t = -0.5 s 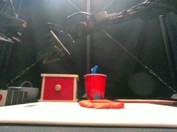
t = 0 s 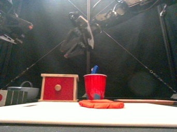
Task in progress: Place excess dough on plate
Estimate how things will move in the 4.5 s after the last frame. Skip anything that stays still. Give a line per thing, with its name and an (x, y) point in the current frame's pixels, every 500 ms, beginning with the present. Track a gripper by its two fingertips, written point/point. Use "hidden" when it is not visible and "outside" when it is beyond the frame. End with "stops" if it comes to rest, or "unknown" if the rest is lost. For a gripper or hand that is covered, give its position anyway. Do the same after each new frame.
orange dough ring: (101, 104) (101, 104) (101, 104) (101, 104) (101, 104) (101, 104) (108, 95) (119, 86) (130, 86) (140, 92)
left gripper: (31, 27)/(22, 42) (36, 38)/(24, 48) (41, 49)/(27, 54) (42, 51)/(28, 56) (42, 51)/(28, 56) (42, 51)/(28, 56) stops
right gripper: (66, 56)/(61, 51) (82, 73)/(80, 72) (98, 90)/(99, 93) (100, 101)/(101, 99) (99, 104)/(101, 101) (100, 104)/(101, 102) (106, 86)/(107, 84) (117, 72)/(118, 71) (128, 75)/(130, 74) (139, 84)/(140, 83)

